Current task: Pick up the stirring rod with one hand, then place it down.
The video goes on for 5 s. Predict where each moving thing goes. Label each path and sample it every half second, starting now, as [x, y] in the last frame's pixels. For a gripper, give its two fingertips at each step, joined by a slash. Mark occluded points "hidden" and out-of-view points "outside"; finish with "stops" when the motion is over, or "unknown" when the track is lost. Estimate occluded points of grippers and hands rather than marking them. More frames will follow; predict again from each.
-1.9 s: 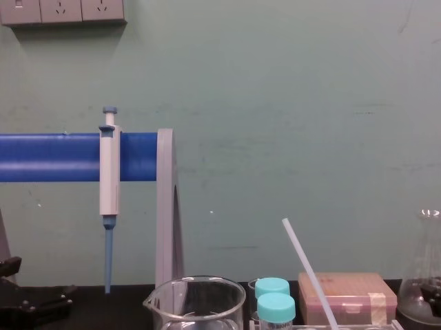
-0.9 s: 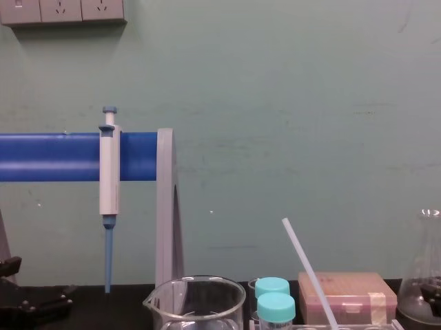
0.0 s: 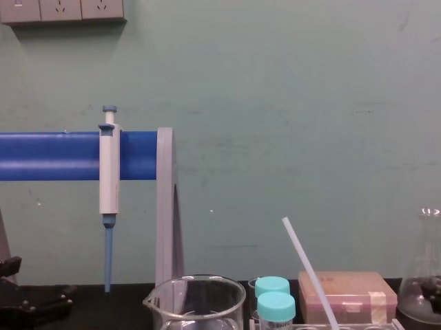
white translucent stirring rod: [324, 301] [324, 301] [324, 301] [324, 301] [324, 301] [325, 301] [326, 300] [330, 285] [337, 260] [350, 232] [370, 204]
right gripper: [422, 291]/[440, 278] [360, 235]/[406, 222] [285, 235]/[324, 227] [277, 244]/[316, 235] [270, 253]/[308, 243] [272, 255]/[302, 247] [282, 253]/[296, 249] [293, 234]/[301, 231] [306, 204]/[313, 201] [323, 174]/[331, 172] [343, 146]/[351, 143]

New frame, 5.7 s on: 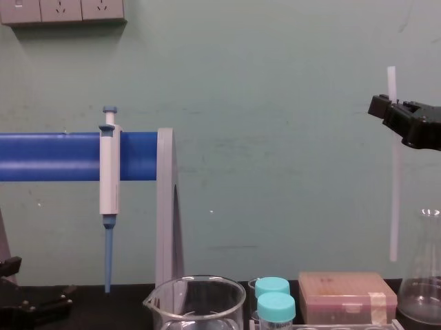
white translucent stirring rod: [396, 164] [393, 166] [391, 167] [391, 169] [392, 169] [392, 170] [390, 173] [380, 188] [361, 219] [342, 251] [343, 267]
right gripper: [371, 105]/[380, 103] [368, 107]/[377, 105] [366, 108]/[375, 106] [365, 109]/[374, 107] [365, 110]/[374, 108] [366, 111]/[375, 109] [364, 113]/[373, 111] [353, 128]/[362, 126] [333, 160]/[341, 157] [312, 191]/[320, 188] [313, 207]/[321, 205]

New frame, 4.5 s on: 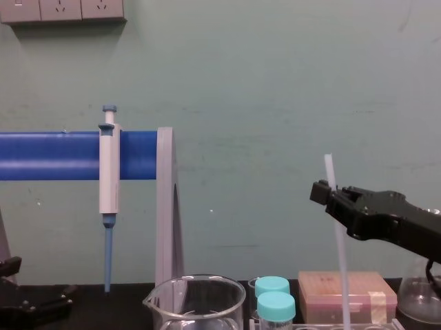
white translucent stirring rod: [342, 251] [343, 267] [344, 283] [342, 292] [338, 294] [333, 296] [332, 302] stops
right gripper: [312, 191]/[320, 188] [313, 207]/[321, 205] [315, 224]/[322, 221] [313, 232]/[321, 229] [309, 235]/[323, 231] [303, 236]/[327, 228] [294, 238]/[329, 226] [311, 237]/[353, 223] [385, 235]/[437, 221] [398, 269]/[439, 258] [406, 290]/[440, 280]

